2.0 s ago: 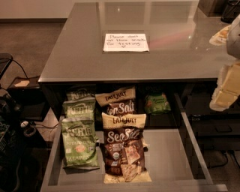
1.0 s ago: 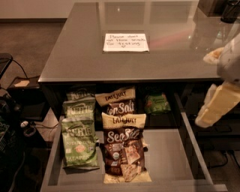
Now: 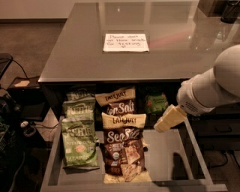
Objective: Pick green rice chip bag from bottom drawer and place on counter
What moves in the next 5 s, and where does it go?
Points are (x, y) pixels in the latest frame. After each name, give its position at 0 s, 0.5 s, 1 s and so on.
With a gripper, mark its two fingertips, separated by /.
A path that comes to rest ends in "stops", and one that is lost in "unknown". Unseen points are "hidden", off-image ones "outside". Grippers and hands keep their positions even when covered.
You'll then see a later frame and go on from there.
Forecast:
robot gripper: (157, 129)/(183, 83) (156, 128)/(183, 85) (155, 128)/(184, 89) (150, 123)/(181, 90) (148, 120)/(179, 89) (149, 118)/(177, 92) (151, 110)/(164, 99) (148, 109)/(162, 100) (145, 109)/(161, 99) (144, 106)/(159, 98) (145, 104)/(158, 98)

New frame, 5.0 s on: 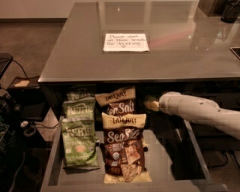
green rice chip bag: (155, 99) (155, 99) (155, 99) (154, 99) (154, 99) (154, 99) (155, 99) (157, 99) (163, 101) (170, 104) (175, 107)
robot gripper: (145, 104)/(158, 98) (145, 104)/(157, 98) (146, 104)/(157, 98) (146, 104)/(156, 99) (145, 104)/(155, 99) (145, 104)/(154, 99) (147, 104)/(155, 99) (150, 104)/(159, 99) (158, 108)/(168, 100) (165, 112)/(177, 103) (170, 117)/(183, 105)

